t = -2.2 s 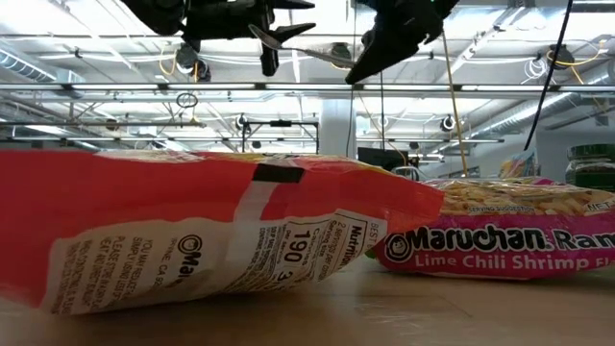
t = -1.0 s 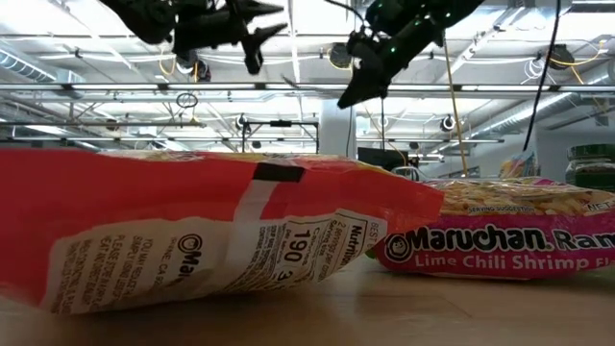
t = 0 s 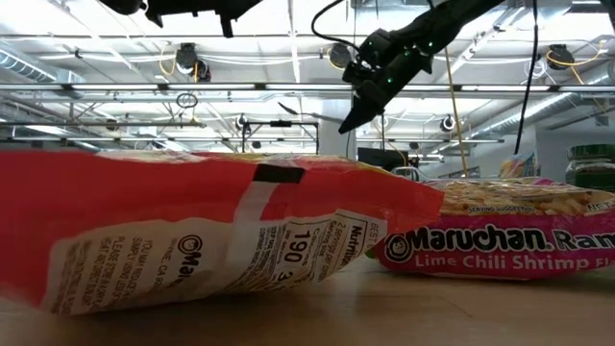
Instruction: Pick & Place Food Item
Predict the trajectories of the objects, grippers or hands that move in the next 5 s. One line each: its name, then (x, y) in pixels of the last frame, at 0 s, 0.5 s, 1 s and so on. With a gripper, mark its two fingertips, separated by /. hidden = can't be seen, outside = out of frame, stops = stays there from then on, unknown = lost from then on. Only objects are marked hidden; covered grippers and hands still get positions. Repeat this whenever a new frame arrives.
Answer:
robot's left gripper: outside (269, 7)/outside (269, 22)/(270, 10) (269, 28)/(269, 16) (269, 30)/(269, 18) (269, 31)/(269, 18) (258, 19)/(257, 6) (197, 16)/(195, 1) (120, 49)/(122, 34) (54, 65)/(63, 53) (108, 70)/(119, 57)
robot's right gripper: (338, 132)/(338, 132) (323, 154)/(323, 154) (330, 185)/(330, 185) (330, 195)/(330, 195) (336, 206)/(336, 206) (323, 196)/(322, 194) (303, 122)/(307, 122) (297, 81)/(304, 88) (268, 53)/(273, 63) (253, 28)/(258, 41) outside/(243, 9)

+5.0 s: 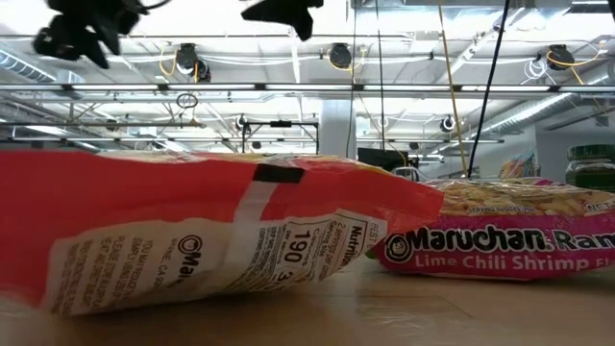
robot's left gripper: (108, 70)/(119, 57) (44, 44)/(60, 27) outside outside outside outside outside outside outside outside outside
robot's right gripper: outside/(243, 9) outside outside outside outside outside outside outside/(270, 2) stops

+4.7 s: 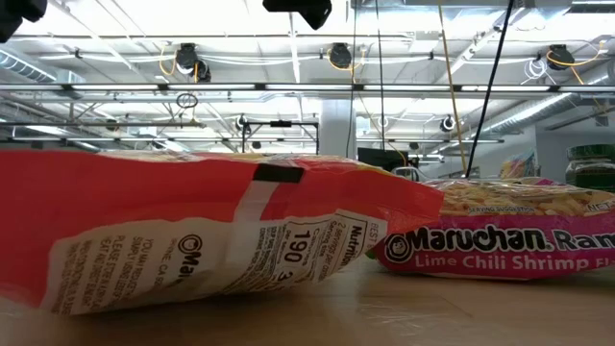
brown snack packet: hidden hidden hidden (113, 67) (125, 87) (145, 121) (165, 155) (158, 166) hidden hidden hidden
robot's left gripper: outside outside outside outside (146, 65)/(146, 65) (149, 98)/(149, 98) (163, 135)/(163, 135) (157, 153)/(157, 153) (153, 157)/(153, 157) (147, 168)/(147, 168) (147, 169)/(149, 170)
robot's right gripper: outside/(270, 2) outside/(269, 1) (279, 16)/(272, 37) outside outside outside (298, 17)/(301, 30) (305, 37)/(311, 47) (307, 40)/(313, 49) stops

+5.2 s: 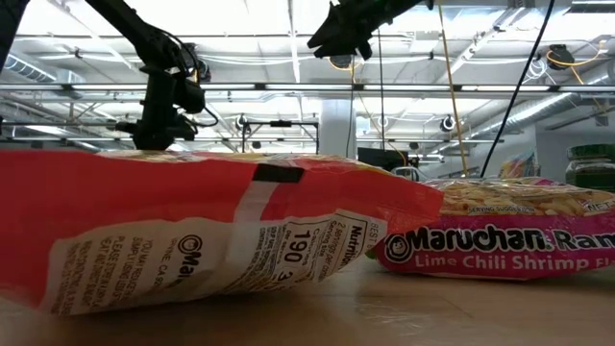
robot's left gripper: (147, 169)/(151, 170) (152, 157)/(160, 158) (225, 72)/(231, 66) (251, 12)/(254, 2) outside outside outside outside (266, 21)/(269, 1) (251, 38)/(257, 19) (257, 53)/(262, 37)
robot's right gripper: (309, 43)/(315, 52) (309, 43)/(315, 52) (309, 43)/(314, 52) (309, 43)/(314, 51) (309, 43)/(314, 51) (309, 43)/(314, 52) (306, 38)/(312, 47) (304, 33)/(310, 43) outside outside (340, 29)/(334, 49)

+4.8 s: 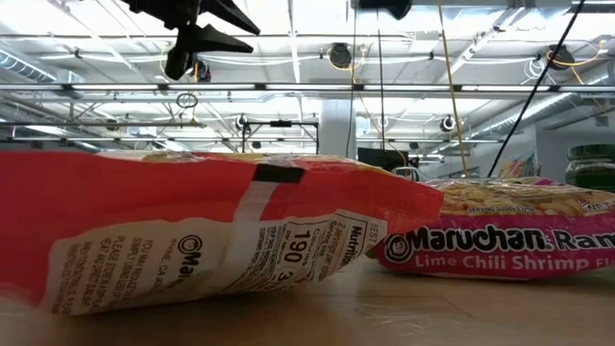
metal utensil: hidden hidden hidden hidden hidden hidden hidden hidden (359, 92) (351, 96) (336, 103)
robot's left gripper: (255, 48)/(261, 31) (257, 53)/(263, 36) (256, 53)/(262, 37) (256, 56)/(262, 39) (256, 56)/(262, 39) (256, 56)/(262, 40) (256, 57)/(262, 42) (255, 58)/(262, 43) (255, 60)/(261, 45) (260, 65)/(266, 52) (265, 64)/(269, 51)
robot's right gripper: outside/(359, 7) (321, 100)/(316, 117) (328, 204)/(326, 208) (327, 229)/(325, 225) (325, 227)/(324, 225) (343, 246)/(342, 243) (348, 249)/(348, 249) (349, 227)/(349, 227) (344, 116)/(344, 116) (360, 72)/(360, 72) (337, 103)/(337, 103)

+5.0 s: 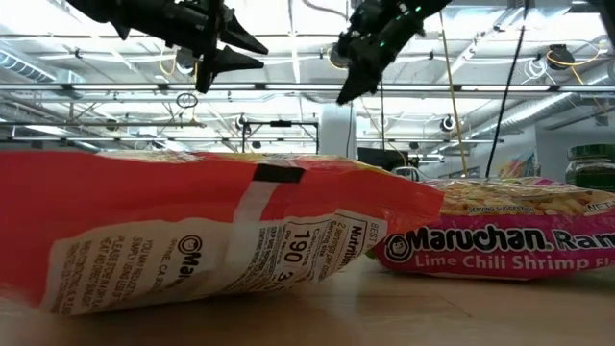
metal utensil: (336, 103) (314, 140) hidden hidden hidden hidden hidden hidden hidden hidden hidden
robot's left gripper: (265, 64)/(269, 51) (260, 53)/(259, 38) (260, 55)/(259, 40) (261, 60)/(261, 46) (261, 60)/(261, 46) (260, 61)/(261, 47) (260, 61)/(261, 47) (251, 38)/(250, 25) (199, 22)/(197, 8) (184, 46)/(184, 33) (184, 116)/(186, 105)
robot's right gripper: (337, 103)/(337, 103) (312, 139)/(312, 139) (307, 168)/(307, 168) (308, 195)/(308, 195) (303, 208)/(303, 208) (303, 208)/(303, 208) (301, 200)/(303, 200) (289, 118)/(293, 120) (315, 52)/(320, 58) (321, 29)/(324, 42) (332, 42)/(333, 55)

